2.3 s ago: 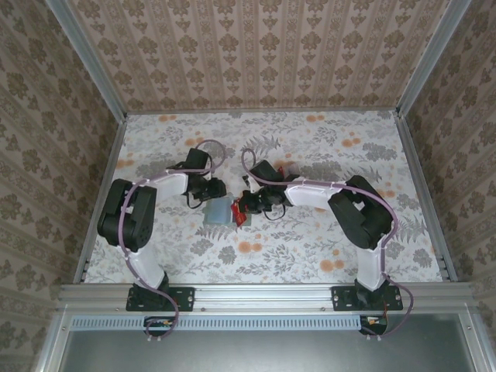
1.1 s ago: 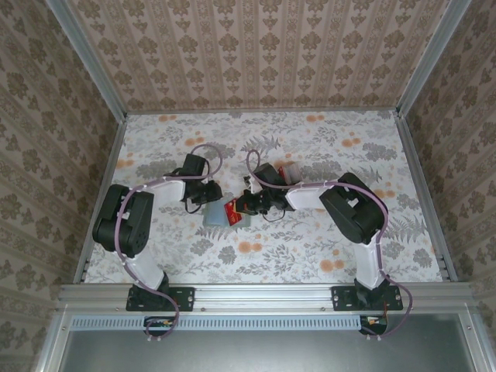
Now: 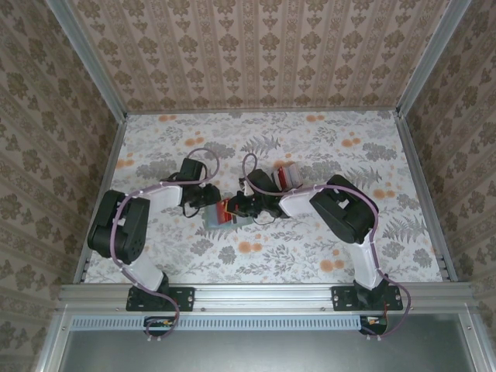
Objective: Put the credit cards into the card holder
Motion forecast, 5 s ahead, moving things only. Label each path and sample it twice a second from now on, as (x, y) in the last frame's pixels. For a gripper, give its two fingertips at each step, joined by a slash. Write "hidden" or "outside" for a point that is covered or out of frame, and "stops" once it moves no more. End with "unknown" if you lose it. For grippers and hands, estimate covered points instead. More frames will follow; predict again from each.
red credit card: (226, 211) (224, 212) (219, 212) (219, 213) (219, 214) (219, 213) (217, 214) stops
robot's left gripper: (211, 201)/(217, 199) (198, 220)/(205, 218) (198, 221)/(204, 219) (198, 221)/(204, 219) (198, 221)/(204, 219) (199, 221)/(204, 219) (199, 221)/(204, 219) (198, 220)/(203, 218) (190, 215)/(196, 212) (193, 215)/(198, 212) (195, 215)/(201, 212)
robot's right gripper: (227, 209)/(227, 209) (226, 211)/(226, 211) (220, 211)/(220, 211) (219, 212)/(222, 213) (225, 209)/(234, 208) (229, 206)/(231, 205) (222, 210)/(224, 210) (223, 210)/(227, 209) (215, 216)/(223, 213) (224, 213)/(225, 213) (225, 215)/(226, 214)

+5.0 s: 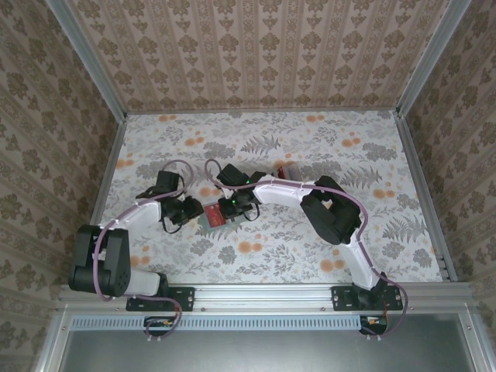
robot's left gripper: (195, 215)/(201, 212) (200, 213)/(206, 209) (201, 210)/(207, 206) (202, 211)/(208, 207) (201, 209)/(207, 205) (200, 209)/(206, 205) (202, 211)/(208, 207) (203, 210)/(209, 206) (206, 207)/(211, 204) (212, 202)/(212, 202) (212, 198)/(212, 198)
robot's right gripper: (225, 215)/(226, 214) (225, 215)/(226, 214) (225, 214)/(226, 214) (225, 214)/(226, 214) (225, 214)/(226, 214) (225, 214)/(226, 214) (225, 214)/(226, 214) (225, 214)/(226, 214) (225, 214)/(226, 214) (226, 214)/(228, 213) (244, 208)/(248, 208)

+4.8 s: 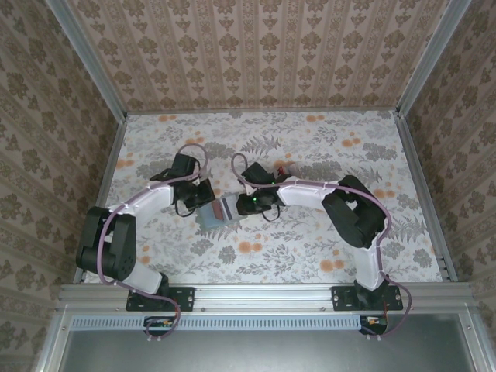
robot's left gripper: (212, 199)/(212, 199) (216, 198)/(218, 197) (225, 195)/(235, 193) (219, 189)/(229, 186) (243, 180)/(253, 178) (261, 183)/(271, 180) (264, 184)/(274, 182) (266, 185)/(275, 182) (267, 186)/(277, 183) stops
robot's right gripper: (240, 211)/(244, 210) (241, 209)/(246, 208) (239, 210)/(243, 209) (252, 195)/(258, 194) (296, 167)/(305, 170) (290, 174)/(299, 176) (288, 175)/(298, 177) (287, 175)/(297, 176) (286, 174)/(296, 175) (300, 167)/(311, 169) (295, 177)/(305, 178)

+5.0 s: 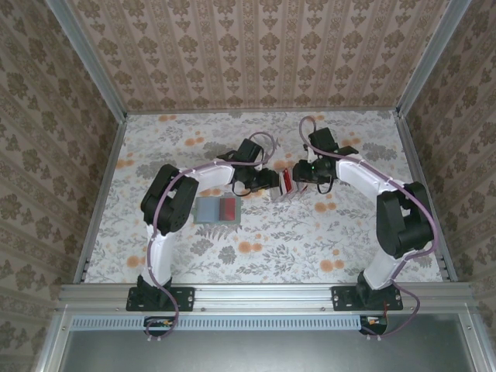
pale pink credit card: (294, 180) (294, 180) (294, 180) (294, 180) (294, 179) (295, 179) (295, 179) (296, 179) (296, 178) (298, 174) (294, 168)
robot's right gripper: (296, 177)/(306, 178) (290, 180)/(300, 180) (288, 179)/(298, 180) (288, 177)/(297, 177) (296, 176)/(297, 176) (304, 173)/(304, 173) (304, 173)/(310, 174) (298, 180)/(310, 180) (301, 176)/(313, 176) (305, 173)/(308, 173) (308, 166)/(309, 166)

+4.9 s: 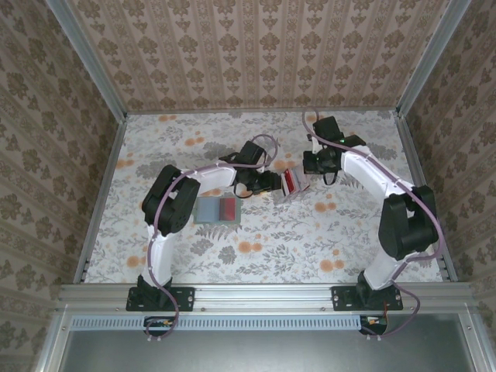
pale pink credit card: (301, 165) (267, 181) (239, 197) (225, 206) (226, 207) (225, 208) (223, 207) stops
robot's left gripper: (269, 191)/(279, 188) (258, 182)/(268, 180) (201, 201)/(211, 196) (191, 214)/(197, 211) (191, 214)/(197, 212) (192, 214)/(197, 212) (192, 214)/(197, 211) (192, 214)/(197, 212) (193, 214)/(197, 212) stops
robot's right gripper: (308, 168)/(310, 168) (278, 176)/(279, 176) (232, 209)/(233, 209) (222, 204)/(222, 204) (227, 209)/(227, 209) (222, 208)/(222, 208) (220, 207)/(221, 208) (219, 208)/(219, 208) (218, 207)/(219, 207) (217, 207)/(218, 207) (216, 209)/(224, 209)

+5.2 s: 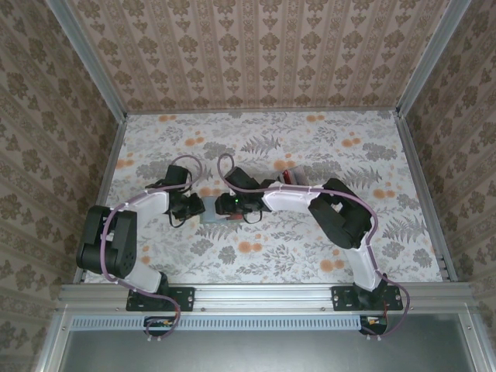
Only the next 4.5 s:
green card holder with clear sleeves: (223, 209) (223, 209) (223, 209) (224, 210) (226, 211) (222, 207) (228, 208) (233, 210) stops
red credit card: (233, 208) (233, 208) (231, 209) (233, 210) (235, 211) (231, 201) (223, 199) (223, 207) stops
pale pink credit card: (222, 208) (222, 208) (217, 208) (217, 209) (218, 211) (218, 210) (229, 211) (239, 210) stops
robot's left gripper: (197, 213)/(201, 211) (197, 213)/(201, 211) (197, 213)/(201, 211) (198, 213)/(202, 211) (195, 191)/(203, 188) (202, 196)/(207, 195) (208, 216)/(211, 214) (226, 225)/(230, 224) (226, 203)/(235, 201) (251, 182)/(261, 181)
robot's right gripper: (219, 208)/(229, 208) (236, 201)/(237, 200) (228, 207)/(229, 206) (220, 212)/(222, 212) (236, 226)/(238, 225) (244, 215)/(246, 215) (233, 194)/(235, 194) (226, 193)/(228, 193) (257, 167)/(267, 166) (301, 172)/(313, 172)

